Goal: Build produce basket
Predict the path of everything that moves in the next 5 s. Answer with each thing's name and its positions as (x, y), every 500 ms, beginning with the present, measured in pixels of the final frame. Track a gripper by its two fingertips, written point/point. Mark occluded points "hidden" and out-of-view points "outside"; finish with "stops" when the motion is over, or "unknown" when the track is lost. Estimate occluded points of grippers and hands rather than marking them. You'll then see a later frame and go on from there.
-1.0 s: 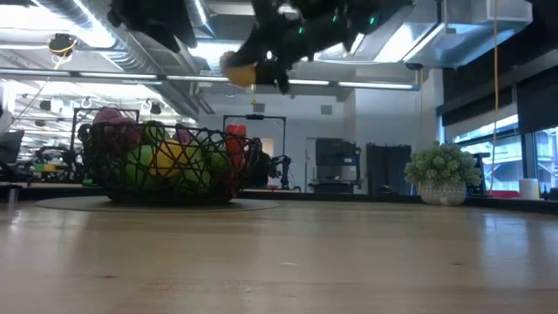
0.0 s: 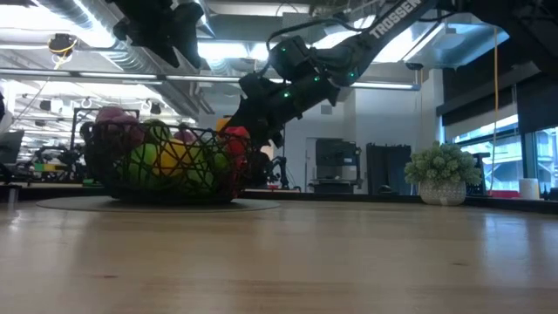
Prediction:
robot's left gripper: (181, 61)/(200, 62) (182, 61)/(200, 62) (185, 66)/(201, 67) (186, 66)/(200, 68) (186, 66)/(200, 68) (186, 66)/(201, 68) (187, 65)/(201, 67) (188, 66)/(204, 67) (189, 66)/(204, 67) (189, 66)/(204, 67) (173, 23)/(182, 11)
robot's right gripper: (220, 136)/(230, 147) (217, 129)/(227, 141) (217, 127)/(227, 140) (217, 127)/(227, 140) (217, 127)/(227, 140) (213, 120)/(226, 136) (227, 82)/(236, 98) (268, 29)/(274, 52) outside/(292, 16) outside/(292, 13) outside

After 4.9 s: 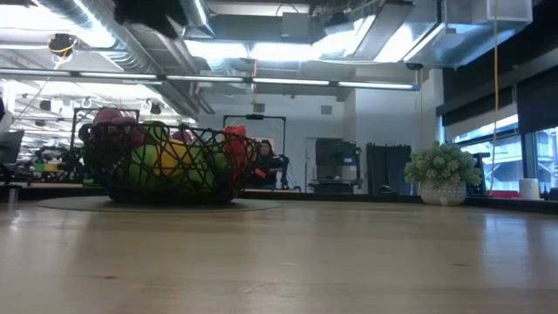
robot's left gripper: (180, 35)/(190, 26) outside outside (110, 21)/outside (131, 23)/outside (139, 51)/(122, 31) (139, 75)/(121, 58) stops
robot's right gripper: outside outside outside outside/(458, 8) outside/(442, 35) (450, 47)/(427, 79) (448, 54)/(426, 81) stops

